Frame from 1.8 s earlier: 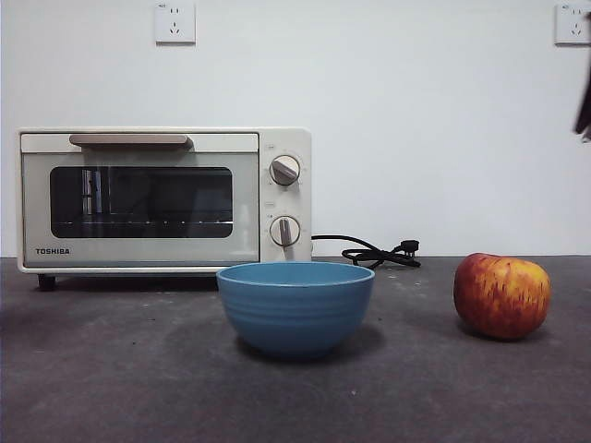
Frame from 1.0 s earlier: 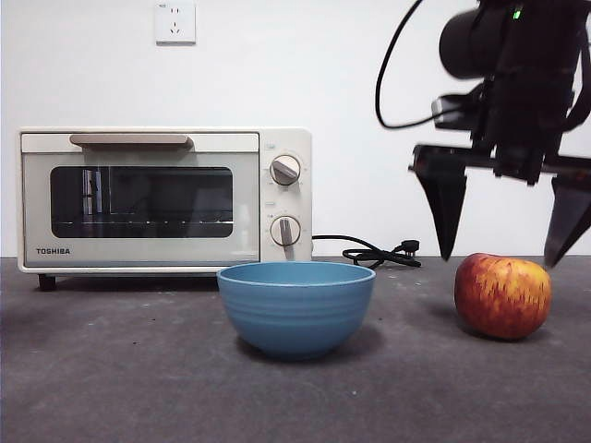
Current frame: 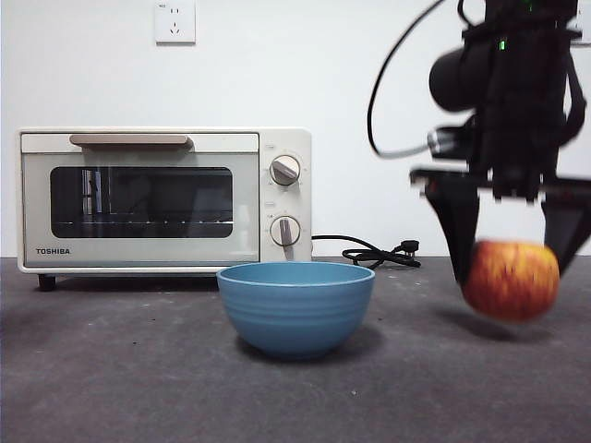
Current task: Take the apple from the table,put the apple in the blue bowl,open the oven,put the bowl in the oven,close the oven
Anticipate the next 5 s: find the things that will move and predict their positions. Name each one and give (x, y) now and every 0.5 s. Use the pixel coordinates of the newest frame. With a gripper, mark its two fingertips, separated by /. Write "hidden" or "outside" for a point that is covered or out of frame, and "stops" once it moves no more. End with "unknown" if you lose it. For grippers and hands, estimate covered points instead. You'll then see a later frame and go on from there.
red-yellow apple: (511, 281) (394, 202) (300, 156) (295, 266) (296, 294) (297, 299) stops
oven door with glass window: (140, 198) (140, 198) (140, 198) (140, 198) (140, 198) (140, 198) (140, 198) (140, 198) (137, 200) (130, 218) (123, 248)
left gripper: outside outside outside outside outside outside (69, 111)/(74, 108) (121, 122)/(127, 119) (121, 142)/(127, 139) (89, 188)/(95, 185) (50, 262)/(57, 259)
right gripper: (462, 284)/(552, 281) (346, 204)/(438, 208) (253, 156)/(344, 166) (247, 269)/(339, 270) (246, 292)/(345, 293) (267, 209)/(358, 219) (346, 90)/(388, 101) (400, 74)/(406, 76) (420, 69)/(425, 72) outside outside

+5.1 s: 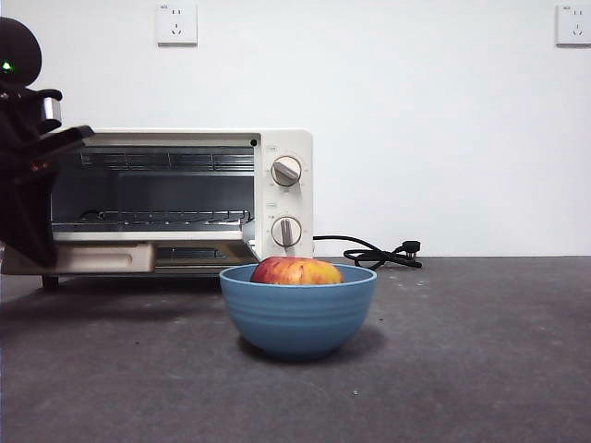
red-yellow apple: (295, 299) (295, 299) (295, 299) (295, 299) (295, 299) (291, 284) (201, 194) (174, 189) (184, 188) (191, 185) (187, 193)
blue bowl: (296, 310) (296, 310) (296, 310) (296, 310) (296, 310) (290, 299) (196, 204) (169, 197) (178, 196) (185, 192) (184, 201)
oven door with glass window: (120, 253) (117, 278) stops
left gripper: (49, 268)/(55, 265) (70, 285)/(77, 281) (42, 194)/(50, 190) outside outside outside outside outside outside outside outside
right gripper: outside (521, 27)/(527, 31) (415, 113)/(421, 117) (372, 204)/(394, 212) (347, 277)/(380, 283) (354, 272)/(367, 274) (255, 193)/(260, 197) (221, 188)/(226, 193) (226, 189)/(231, 193) (231, 186)/(237, 190) (226, 186)/(243, 190)

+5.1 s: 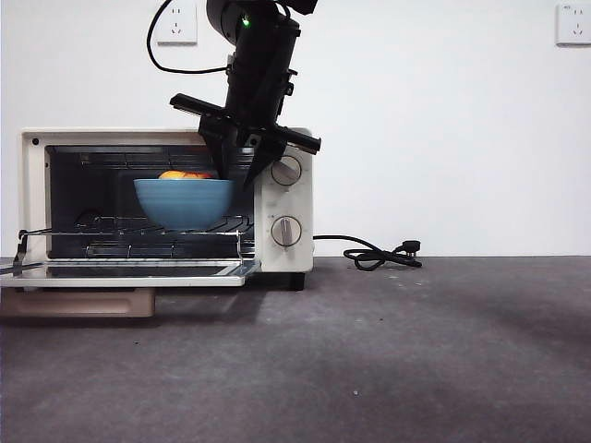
red-yellow apple: (186, 195) (186, 195) (186, 195) (186, 195) (186, 195) (186, 195) (186, 195) (186, 194) (193, 183) (197, 180) hidden
blue bowl: (184, 203) (184, 203) (184, 203) (184, 203) (184, 203) (184, 203) (184, 203) (184, 202) (190, 190) (196, 188) (200, 191)
oven door with glass window: (117, 278) (117, 278) (117, 278) (117, 278) (117, 278) (117, 278) (117, 278) (119, 274) (125, 230) (128, 210) (134, 200)
right gripper: (225, 186)/(244, 190) (229, 168)/(251, 172) (244, 72)/(265, 78) outside outside outside outside outside outside outside outside

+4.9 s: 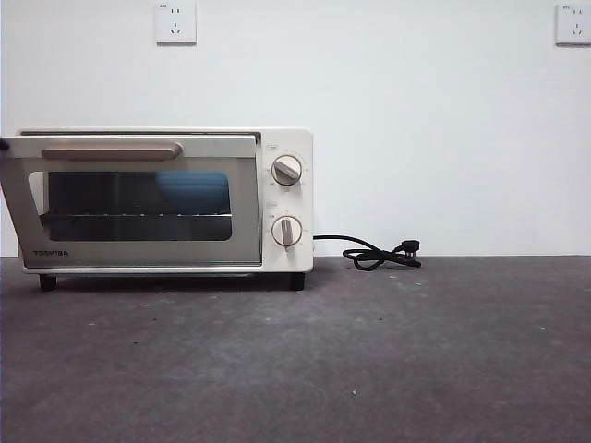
left gripper: (6, 150)/(8, 145) (29, 123)/(31, 119) (30, 84)/(34, 80) outside outside outside outside outside outside outside outside

